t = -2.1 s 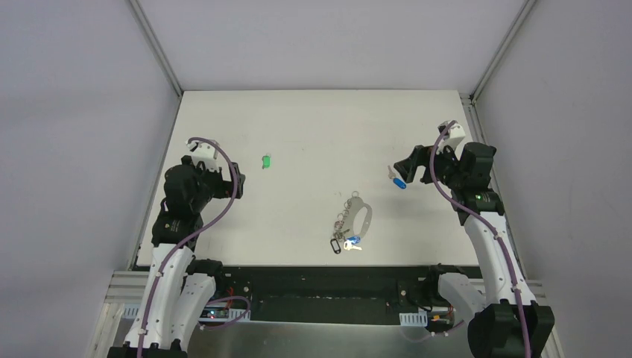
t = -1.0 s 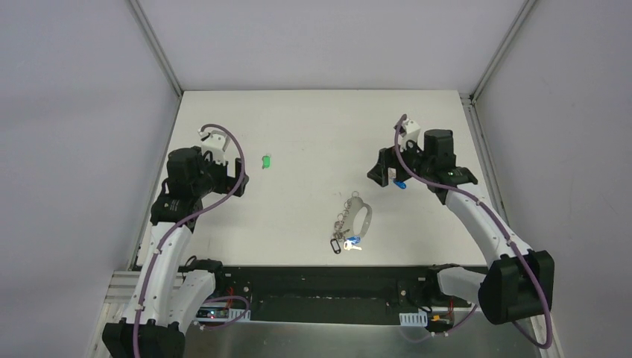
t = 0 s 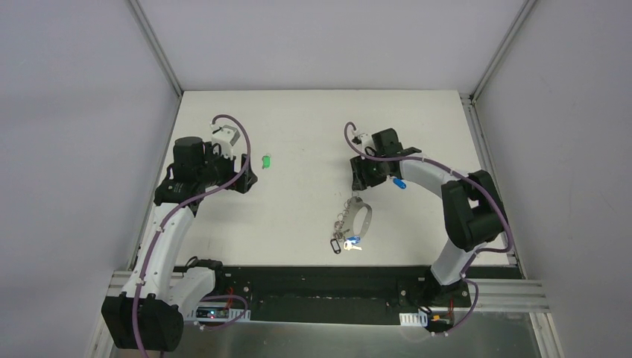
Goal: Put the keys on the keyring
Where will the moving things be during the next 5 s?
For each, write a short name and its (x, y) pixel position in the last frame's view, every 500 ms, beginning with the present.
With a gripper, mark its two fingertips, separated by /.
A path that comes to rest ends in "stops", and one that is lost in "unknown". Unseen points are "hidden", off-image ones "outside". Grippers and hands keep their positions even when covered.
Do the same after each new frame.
large metal keyring with keys: (352, 222) (352, 222) (351, 221) (350, 217) (332, 169) (325, 161) (323, 159) (328, 176) (326, 165) (330, 163) (330, 169)
left gripper: (244, 193)/(257, 178) (244, 193)/(257, 178) (245, 194)/(258, 181) (251, 195)/(264, 183) (294, 173)/(304, 168) (318, 161)/(323, 157) (327, 154)/(329, 150) stops
right gripper: (353, 189)/(361, 190) (352, 193)/(358, 193) (352, 194)/(356, 195) (350, 188)/(353, 189) (337, 161)/(339, 164) (333, 151)/(334, 154) (331, 148)/(332, 151) stops

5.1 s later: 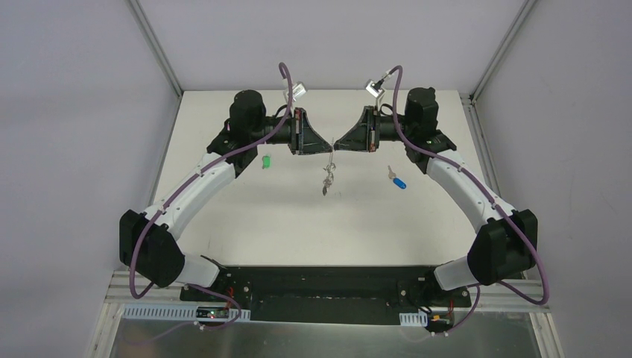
large metal keyring with keys: (330, 170) (326, 178) (325, 193) (326, 201) (326, 195) (328, 186) (328, 172) (330, 173) (328, 187) (325, 193) (329, 195)
left gripper: (331, 152)/(333, 149) (327, 157)/(329, 155) (324, 167)/(327, 165) (324, 172)/(327, 170) (325, 171)/(328, 169) (327, 160)/(329, 158) (330, 148)/(331, 145) (330, 153)/(331, 150) (326, 167)/(329, 164) (325, 174)/(327, 172) (326, 172)/(328, 170)
right gripper: (334, 146)/(335, 149) (337, 146)/(336, 153) (335, 154)/(335, 163) (331, 162)/(333, 171) (330, 166)/(331, 170) (330, 157)/(331, 160) (332, 145)/(333, 148) (334, 145)/(334, 150) (336, 152)/(336, 159) (331, 164)/(332, 171) (329, 167)/(330, 171)

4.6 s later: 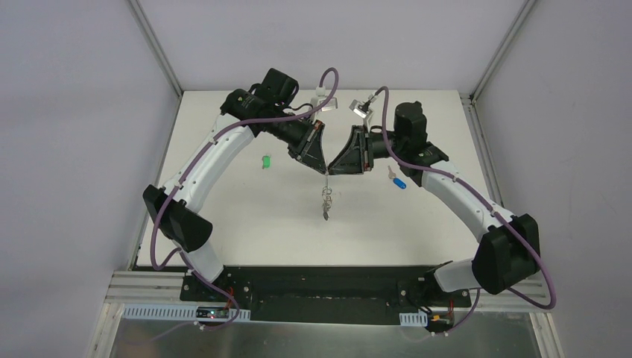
large metal keyring with keys: (326, 194) (330, 195) (325, 167) (329, 162) (332, 159) (330, 161) (333, 186) (328, 187) (328, 188) (328, 185) (327, 180)
left gripper: (325, 174)/(327, 172) (326, 171)/(329, 169) (329, 147)/(331, 144) (330, 143)/(331, 140) (331, 141)/(332, 138) (332, 144)/(333, 141) (329, 165)/(332, 162) (326, 175)/(329, 172) (325, 175)/(328, 172) (324, 171)/(327, 168) (321, 160)/(324, 155)
right gripper: (328, 169)/(329, 175) (329, 166)/(330, 170) (330, 147)/(331, 151) (332, 141)/(333, 145) (334, 137)/(335, 141) (335, 140)/(336, 144) (337, 145)/(338, 151) (331, 158)/(332, 165) (329, 166)/(331, 170) (328, 166)/(330, 168) (329, 155)/(331, 158)

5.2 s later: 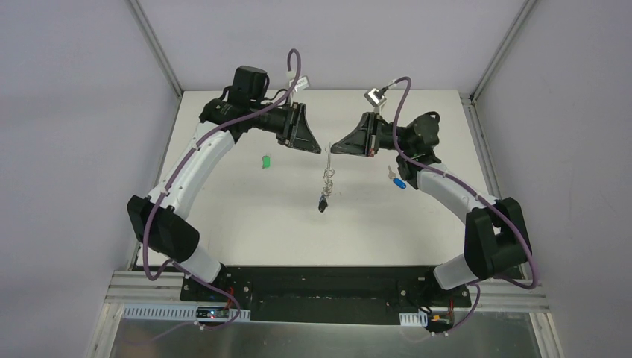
large metal keyring with keys: (327, 178) (332, 169) (334, 175) (333, 170) (332, 165) (333, 168) (334, 171) (333, 182) (327, 198) (329, 191) (331, 193)
left gripper: (319, 154)/(322, 149) (314, 158)/(317, 153) (326, 150)/(328, 146) (329, 150)/(330, 146) (332, 149)/(333, 145) (333, 149)/(334, 145) (334, 148)/(335, 145) (331, 157)/(333, 154) (326, 174)/(329, 171) (325, 178)/(328, 176) (319, 177)/(324, 175)
right gripper: (330, 149)/(331, 152) (333, 146)/(334, 150) (333, 146)/(334, 149) (334, 144)/(335, 148) (335, 142)/(336, 146) (336, 141)/(337, 145) (336, 142)/(337, 146) (335, 150)/(336, 155) (334, 163)/(336, 171) (329, 173)/(331, 177) (331, 174)/(333, 178)

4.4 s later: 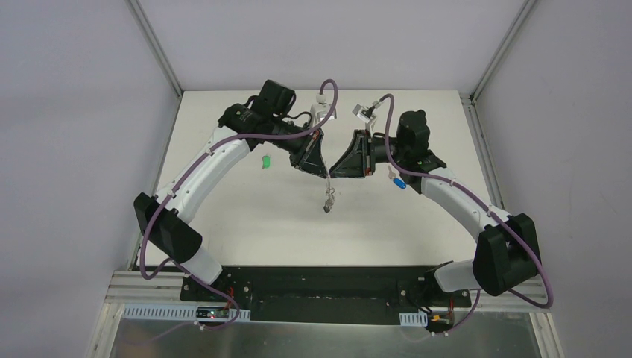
large metal keyring with keys: (329, 191) (331, 192) (332, 194) (334, 195) (336, 196) (338, 198) (339, 199) (341, 201) (343, 202) stops
left gripper: (326, 178)/(329, 176) (321, 177)/(325, 175) (315, 176)/(321, 174) (310, 174)/(316, 173) (305, 173)/(312, 172) (299, 172)/(308, 171) (294, 171)/(304, 171) (289, 170)/(300, 170) (283, 168)/(296, 169) (278, 167)/(292, 168) (273, 166)/(288, 167)
right gripper: (329, 173)/(331, 177) (331, 174)/(333, 178) (333, 175)/(335, 179) (335, 176)/(337, 180) (337, 177)/(339, 181) (339, 178)/(341, 182) (342, 179)/(343, 183) (344, 180)/(346, 183) (346, 181)/(348, 184) stops

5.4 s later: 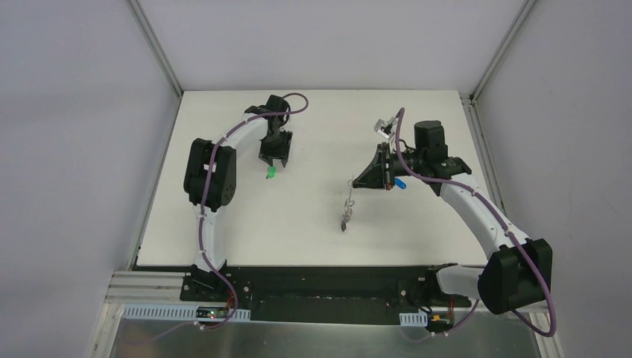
green-tagged key: (271, 172) (272, 173) (273, 173) (275, 174) (276, 175) (278, 175) (279, 176) (281, 177) stops
left gripper: (269, 165)/(284, 166) (271, 166)/(286, 168) (273, 168)/(287, 169) (275, 169)/(288, 171) (277, 170)/(289, 172) (279, 172)/(290, 174) (281, 173)/(292, 175) (283, 174)/(293, 176) (285, 175)/(294, 178) stops

